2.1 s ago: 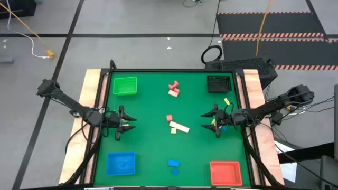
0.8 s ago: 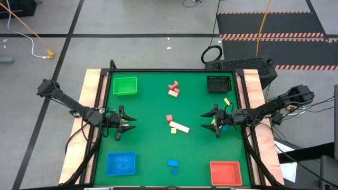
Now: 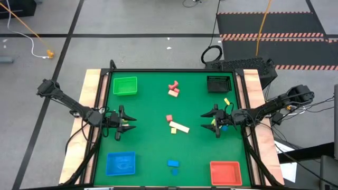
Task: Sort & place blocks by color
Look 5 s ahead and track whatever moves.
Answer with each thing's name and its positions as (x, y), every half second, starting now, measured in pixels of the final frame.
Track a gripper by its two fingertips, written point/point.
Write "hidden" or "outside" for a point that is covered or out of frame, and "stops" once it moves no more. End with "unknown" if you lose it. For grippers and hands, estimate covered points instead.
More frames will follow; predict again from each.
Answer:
yellow arch block: (217, 124) (217, 124) (217, 124) (217, 124) (217, 124) (217, 124) (217, 126) (218, 130) (217, 129) (216, 128) (205, 107)
robot's right gripper: (201, 125)/(201, 117) (201, 125)/(201, 116) (201, 120)/(201, 112) (195, 106)/(200, 99) (207, 113)/(213, 108) (216, 120)/(221, 114) (215, 125)/(221, 117) (213, 128)/(218, 121) (213, 132)/(217, 125) (214, 129)/(215, 126) (203, 107)/(205, 104)

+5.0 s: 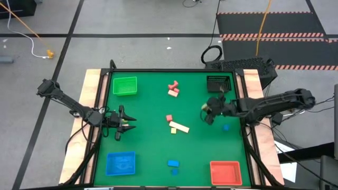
yellow arch block: (205, 107) (213, 81) hidden (213, 83) stops
robot's right gripper: (203, 107)/(205, 104) (217, 78)/(220, 76) (214, 78)/(220, 75) (215, 109)/(220, 105) (224, 123)/(228, 117) (226, 128)/(230, 123) (224, 134)/(227, 127) (226, 137)/(227, 129) (227, 134)/(227, 130) (219, 139)/(220, 136) (222, 169)/(222, 166)

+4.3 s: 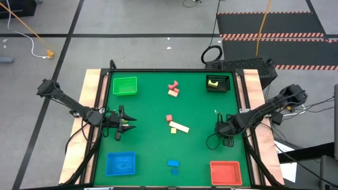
robot's left gripper: (137, 121)/(136, 127) (137, 121)/(136, 127) (137, 121)/(136, 127) (137, 121)/(136, 127) (137, 121)/(136, 127) (134, 115)/(133, 122) (133, 111)/(132, 118) (136, 108)/(136, 114) (131, 119)/(134, 123) (120, 117)/(124, 120) (120, 115)/(125, 118)
robot's right gripper: (225, 135)/(226, 132) (215, 158)/(215, 155) (226, 174)/(227, 171) (225, 180)/(226, 171) (220, 182)/(218, 173) (202, 159)/(201, 148) (194, 140)/(197, 129) (191, 133)/(195, 123) (188, 132)/(192, 122) stops

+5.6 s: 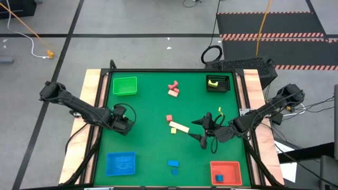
yellow cylinder: hidden (137, 113) (156, 121) (169, 124) (172, 125) (172, 124) (182, 109) (201, 89) hidden hidden hidden
robot's left gripper: (121, 116)/(126, 118) (128, 112)/(132, 114) (159, 119)/(160, 123) (167, 122)/(168, 126) (168, 122)/(169, 126) (168, 122)/(169, 126) (167, 117)/(170, 129) (166, 117)/(170, 126) (164, 125)/(166, 129) (149, 132)/(151, 134) (134, 130)/(136, 132)
robot's right gripper: (188, 133)/(191, 123) (187, 131)/(191, 120) (178, 128)/(181, 116) (175, 133)/(177, 120) (172, 131)/(174, 119) (172, 126)/(172, 121) (178, 112)/(180, 108) (205, 85)/(208, 82) (211, 81)/(214, 79) (212, 83)/(215, 82) (210, 82)/(217, 79)

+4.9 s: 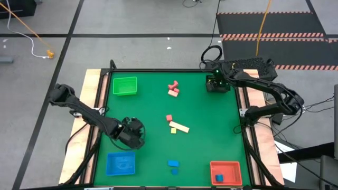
short wooden block: hidden (124, 127) (124, 127) hidden hidden hidden hidden (132, 87) hidden hidden hidden
robot's left gripper: (140, 131)/(142, 133) (119, 125)/(122, 130) (121, 120)/(126, 129) (121, 122)/(127, 129) (130, 121)/(133, 124) (133, 87)/(137, 89) (122, 79)/(127, 80) (125, 79)/(132, 79) (144, 83)/(148, 85) (148, 88)/(152, 91) (148, 88)/(152, 91)
robot's right gripper: (210, 83)/(217, 80) (211, 80)/(218, 77) (210, 80)/(217, 77) (210, 80)/(217, 77) (209, 81)/(216, 78) (201, 81)/(207, 77) (194, 87)/(199, 81) (187, 91)/(192, 85) (176, 87)/(180, 79) (175, 91)/(179, 85) (175, 91)/(178, 86)

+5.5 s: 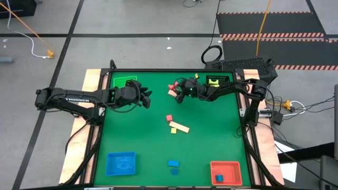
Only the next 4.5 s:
red cylinder: (175, 90) (175, 90) hidden (172, 87) (170, 109) (169, 122) (169, 126) (169, 128) (169, 128) (167, 130)
robot's left gripper: (148, 88)/(152, 91) (148, 89)/(152, 92) (148, 89)/(152, 92) (150, 92)/(153, 96) (162, 113)/(164, 119) (163, 119)/(165, 126) (170, 122)/(171, 129) (172, 125)/(172, 132) (172, 127)/(172, 129) (170, 131)/(170, 134)
robot's right gripper: (173, 89)/(177, 85) (171, 91)/(175, 86) (174, 91)/(176, 89) (173, 90)/(174, 89) (166, 112)/(166, 110) (165, 124)/(165, 122) (167, 128)/(166, 126) (166, 128)/(166, 126) (167, 130)/(166, 127) (176, 125)/(176, 116)

